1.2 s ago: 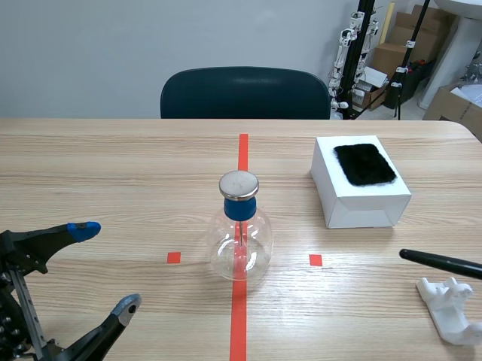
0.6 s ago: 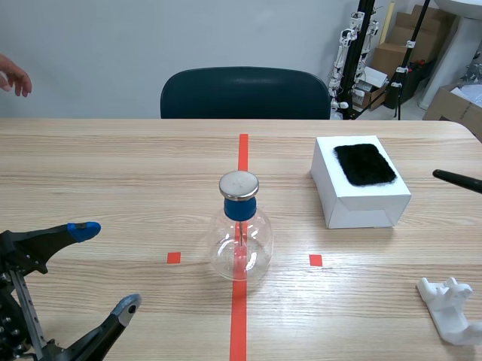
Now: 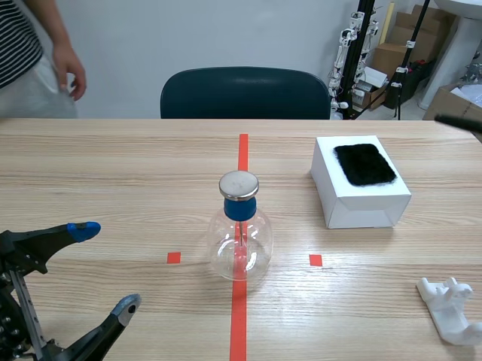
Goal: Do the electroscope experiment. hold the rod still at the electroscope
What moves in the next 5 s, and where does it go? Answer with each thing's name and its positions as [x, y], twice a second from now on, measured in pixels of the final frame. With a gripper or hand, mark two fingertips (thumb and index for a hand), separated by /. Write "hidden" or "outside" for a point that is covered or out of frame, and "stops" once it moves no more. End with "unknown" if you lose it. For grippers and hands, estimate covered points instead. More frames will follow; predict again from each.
black rod: [459, 123] [399, 103] [358, 111] [349, 152] [349, 150] stops
hand on the left: outside outside [82, 75]/[76, 81] [145, 74]/[136, 78] [141, 107]/[136, 112] [203, 151]/[218, 166] [211, 146]/[227, 161] [129, 72]/[128, 80] outside outside outside
hand on the right: [63, 89]/[72, 96] [148, 80]/[157, 87] [218, 69]/[225, 75] [260, 57]/[262, 64] [263, 56]/[261, 63] [252, 48]/[253, 56] [254, 50]/[254, 57] [246, 59]/[249, 65] [185, 71]/[188, 76] [130, 83]/[135, 87] [47, 96]/[53, 100]
robot's right gripper: outside outside [458, 112]/[462, 101] [448, 141]/[451, 131] stops

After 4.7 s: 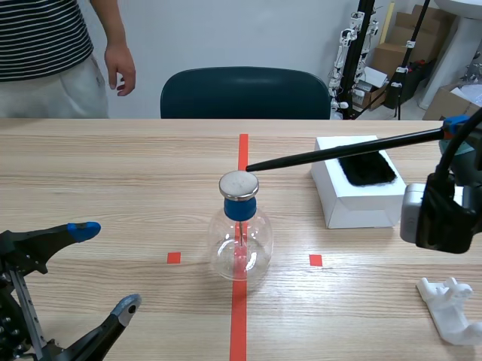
black rod: [349, 150] [348, 146] [368, 95] [397, 74] [409, 159] [404, 247] [396, 299] [395, 309] stops
hand on the right: [113, 88]/[119, 91] [3, 102]/[9, 106] outside outside outside outside outside outside outside outside outside
robot's right gripper: [446, 138]/[448, 128] [447, 134]/[449, 124] outside outside outside outside outside stops

